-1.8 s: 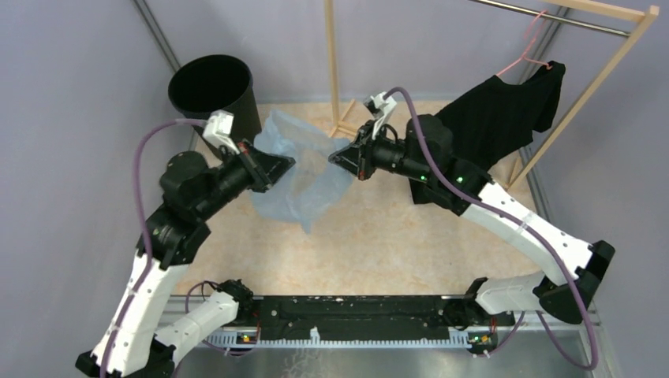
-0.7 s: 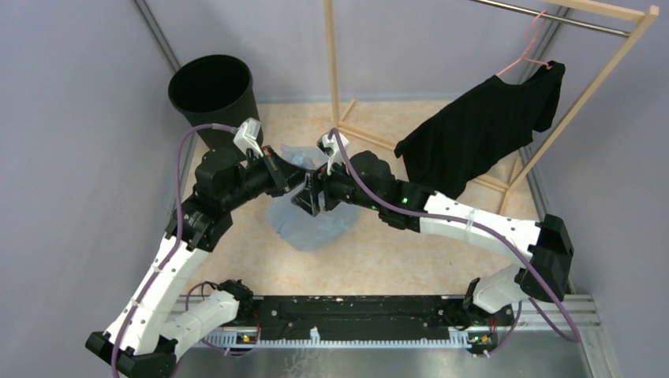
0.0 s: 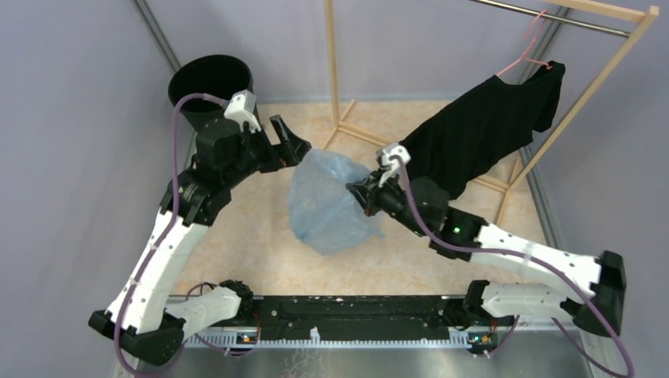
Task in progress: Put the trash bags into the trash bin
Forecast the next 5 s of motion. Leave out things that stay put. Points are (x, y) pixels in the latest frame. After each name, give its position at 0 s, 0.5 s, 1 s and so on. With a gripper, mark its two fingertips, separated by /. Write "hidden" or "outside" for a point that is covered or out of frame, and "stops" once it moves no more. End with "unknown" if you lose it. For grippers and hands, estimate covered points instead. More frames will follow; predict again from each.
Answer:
translucent blue trash bag: (330, 203) (378, 210) (374, 211) (356, 212) (372, 216) (378, 196) (439, 192) (457, 171) (407, 152) (353, 133) (340, 103)
black trash bin: (217, 105) (217, 105) (217, 105) (213, 107) (239, 120) (292, 133) (329, 141) (343, 157) stops
robot's left gripper: (280, 149)/(308, 143) (233, 100)/(265, 92) (218, 88)/(249, 85) (238, 97)/(251, 97) (277, 104)/(279, 104) (331, 133)/(333, 134) (365, 158)/(366, 159) (374, 171)/(377, 176) (345, 134)/(369, 163) (223, 116)/(265, 111) (201, 117)/(240, 104)
robot's right gripper: (347, 183)/(347, 183) (383, 191)/(383, 190) (366, 189)/(366, 189) (366, 193)/(366, 193) (370, 194)/(370, 194) (384, 175)/(384, 175) (445, 143)/(445, 143) (471, 133)/(471, 133) (460, 115)/(460, 115) (352, 81)/(353, 81) (376, 44)/(376, 44)

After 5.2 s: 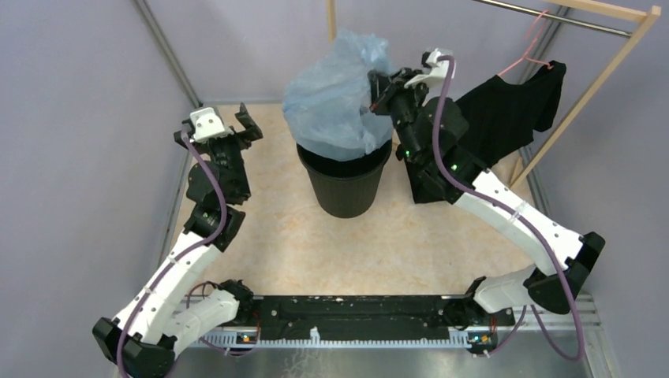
translucent blue trash bag: (339, 101) (349, 109) (348, 122) (346, 136) (344, 144) (341, 151) (346, 148) (349, 140) (348, 139) (343, 141) (336, 140)
robot's left gripper: (203, 116)/(241, 104) (269, 92)/(293, 99) (327, 117)/(331, 120) (340, 134)/(345, 138) (275, 102)/(300, 107) (257, 105)/(286, 106) (283, 114)/(312, 119) (311, 141)/(337, 146) (335, 160)/(343, 161) (319, 160)/(319, 160) (311, 160)/(311, 160)
robot's right gripper: (371, 72)/(372, 72) (393, 93)/(393, 93) (377, 99)/(378, 99) (359, 121)/(359, 121) (350, 139)/(350, 139) (329, 154)/(329, 154) (337, 148)/(337, 148) (342, 132)/(343, 132) (340, 132)/(343, 132) (333, 136)/(350, 133) (322, 139)/(348, 126)

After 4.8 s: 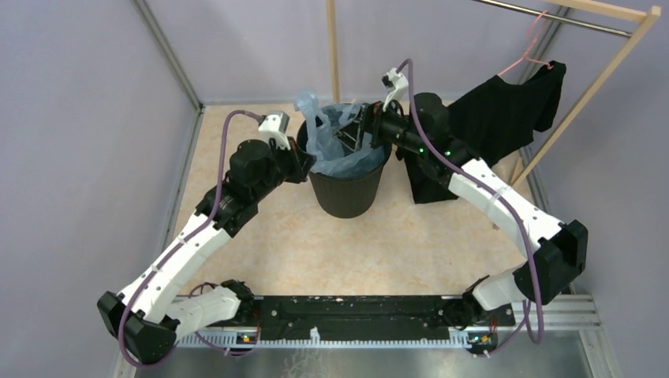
translucent blue trash bag: (340, 140) (330, 141) (324, 141) (323, 138) (333, 136) (340, 135) (339, 137) (339, 137) (339, 138) (339, 140) (341, 143)
robot's left gripper: (314, 157)/(314, 157) (309, 161)/(309, 161) (309, 162)/(309, 162) (294, 176)/(306, 173) (267, 142)/(297, 133) (285, 134)/(310, 126) (305, 113)/(329, 118) (308, 99)/(333, 98) (314, 104)/(329, 102) (287, 137)/(287, 137) (285, 164)/(285, 164)
robot's right gripper: (332, 133)/(353, 125) (324, 134)/(356, 126) (333, 114)/(370, 110) (349, 122)/(351, 121) (351, 116)/(351, 116) (349, 127)/(349, 127) (342, 131)/(342, 131) (341, 132)/(341, 132) (341, 134)/(341, 134) (370, 145)/(371, 144) (379, 158)/(401, 155)

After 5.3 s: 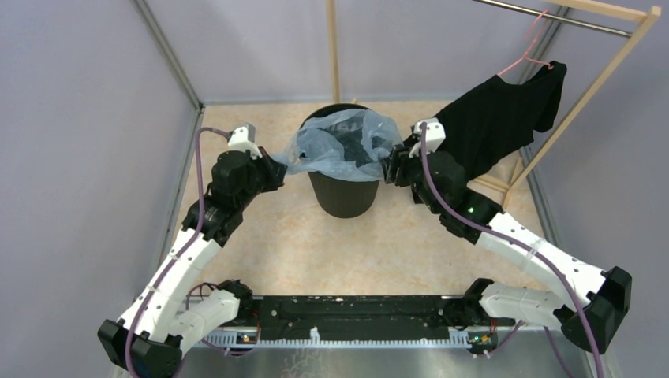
translucent blue trash bag: (344, 145) (341, 154) (337, 156) (323, 159) (315, 164) (317, 165) (311, 163) (310, 161) (318, 154) (324, 145) (323, 142)
black trash bin: (344, 159) (344, 159) (341, 158) (331, 159) (325, 161) (325, 161) (323, 161) (323, 161) (323, 161) (321, 160) (319, 155)
robot's left gripper: (285, 166)/(285, 166) (280, 179)/(280, 179) (286, 180)/(286, 180) (277, 178)/(277, 178) (263, 187)/(263, 187) (264, 185)/(264, 185) (261, 176)/(261, 176) (259, 175)/(259, 175) (257, 161)/(257, 161) (257, 143)/(257, 143) (258, 145)/(258, 145)
robot's right gripper: (382, 158)/(399, 155) (394, 161)/(397, 161) (394, 158)/(404, 158) (363, 171)/(368, 169) (361, 185)/(381, 174) (348, 181)/(375, 158) (338, 158)/(365, 139) (354, 162)/(367, 154) (367, 118)/(367, 118) (372, 109)/(372, 109) (370, 114)/(370, 114)

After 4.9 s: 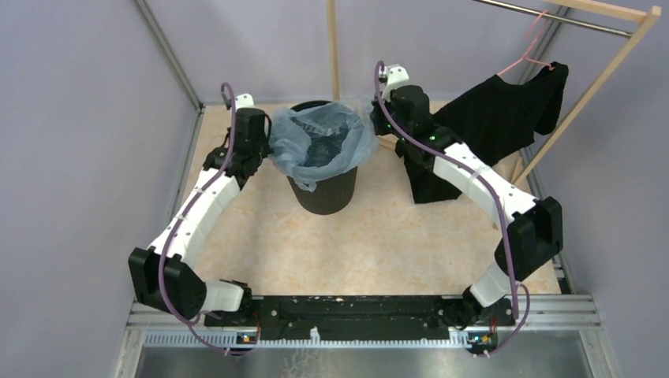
translucent blue trash bag: (323, 142) (320, 141) (317, 144) (314, 139) (311, 137) (312, 137) (315, 136) (317, 140) (317, 141) (316, 144) (310, 148)
robot's left gripper: (257, 145)/(257, 145) (260, 151)/(260, 151) (267, 178)/(267, 178) (265, 155)/(265, 155) (259, 148)/(260, 147) (278, 166)/(278, 166) (281, 168)/(282, 168) (283, 168)/(283, 168) (285, 194)/(285, 193) (285, 193)/(286, 192) (292, 197)/(294, 196)
robot's right gripper: (371, 115)/(371, 115) (371, 135)/(371, 135) (359, 113)/(359, 113) (358, 137)/(358, 137) (354, 146)/(354, 146) (350, 129)/(350, 129) (349, 140)/(349, 140) (356, 162)/(356, 162) (359, 164)/(360, 163) (356, 166)/(359, 166) (349, 181)/(356, 179)

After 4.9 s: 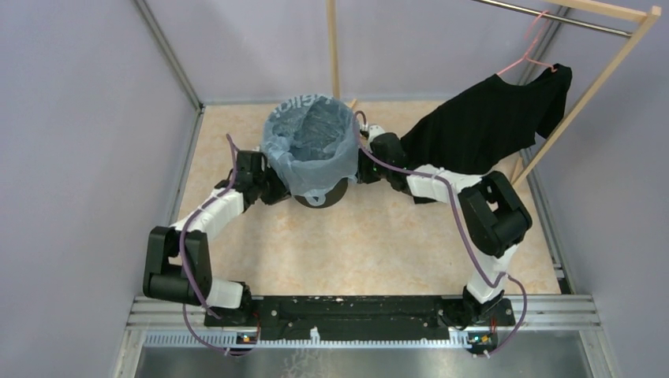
translucent blue trash bag: (310, 147) (310, 152) (311, 153) (311, 154) (316, 176) (315, 211) (313, 230) (313, 231) (313, 224) (326, 199) (332, 199)
black trash bin: (313, 150) (313, 154) (314, 155) (315, 155) (318, 177) (316, 211) (314, 227) (314, 228) (314, 223) (328, 200) (333, 200)
robot's left gripper: (292, 195)/(293, 194) (271, 213)/(291, 200) (232, 202)/(257, 187) (246, 177)/(259, 162) (286, 172)/(297, 157) (303, 207)/(320, 197) (262, 187)/(282, 174) (259, 227)/(278, 207) (282, 242)/(294, 218) (294, 215)/(305, 192) (258, 212)/(275, 191)
robot's right gripper: (350, 176)/(355, 175) (360, 186)/(382, 181) (369, 171)/(395, 166) (362, 158)/(386, 157) (355, 159)/(379, 158) (362, 195)/(387, 189) (375, 185)/(403, 178) (376, 233)/(400, 227) (356, 249)/(375, 252) (362, 227)/(385, 229) (400, 195)/(432, 187)

